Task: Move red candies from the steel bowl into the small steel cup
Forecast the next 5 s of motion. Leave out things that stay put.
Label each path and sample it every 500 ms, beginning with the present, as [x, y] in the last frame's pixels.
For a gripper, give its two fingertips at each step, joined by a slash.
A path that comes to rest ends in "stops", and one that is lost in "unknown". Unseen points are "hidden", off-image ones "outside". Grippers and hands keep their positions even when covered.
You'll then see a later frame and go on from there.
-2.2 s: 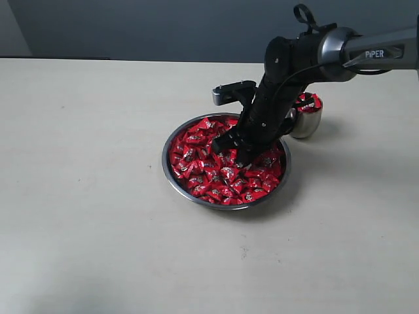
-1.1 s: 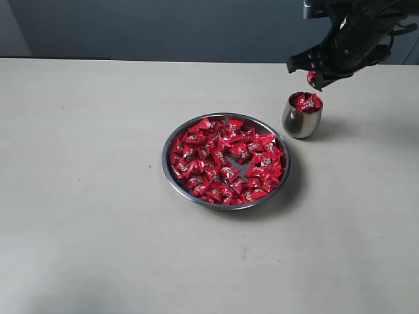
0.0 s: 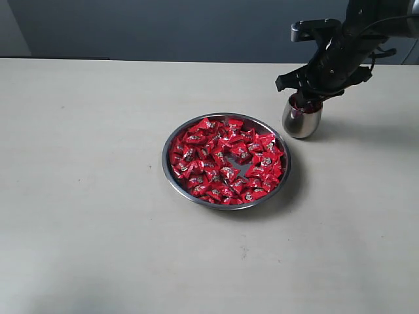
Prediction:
red wrapped candy: [229, 173] [229, 173] [229, 174] [229, 174] [230, 175] [229, 175] [229, 175] [228, 175] [257, 140] [294, 96] [314, 77]
robot's right gripper: [296, 105]/[312, 103] [274, 87]/[290, 88] [236, 140]/[251, 137] [222, 167]/[236, 160] [222, 174]/[237, 165] [221, 178]/[237, 168] [222, 181]/[238, 171] [226, 178]/[234, 174] [229, 158]/[237, 154] [300, 79]/[309, 77] [303, 87]/[312, 85]

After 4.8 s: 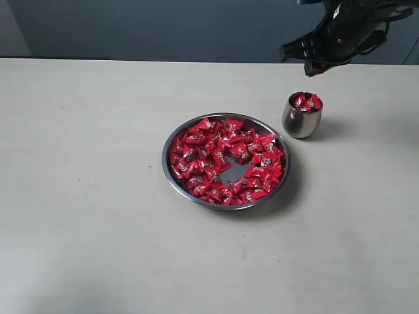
red wrapped candy: [316, 70] [311, 88] [306, 102] stops
robot's right gripper: [307, 73]/[317, 71] [302, 97]/[311, 96] [302, 100]/[311, 98] [300, 101]/[313, 98] [299, 99]/[313, 96] [298, 99]/[313, 95] [295, 100]/[310, 96] [294, 101]/[309, 98] [295, 98]/[310, 95] [293, 97]/[307, 94] [299, 61]/[314, 58]

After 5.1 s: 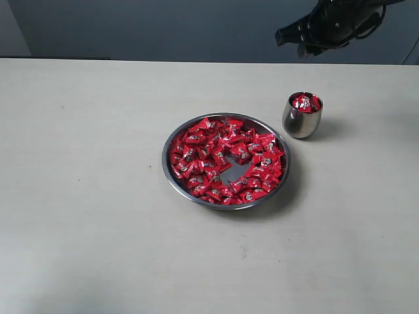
robot's right gripper: [301, 53]/[315, 50] [334, 7]/[334, 7] outside outside outside outside outside outside outside stops

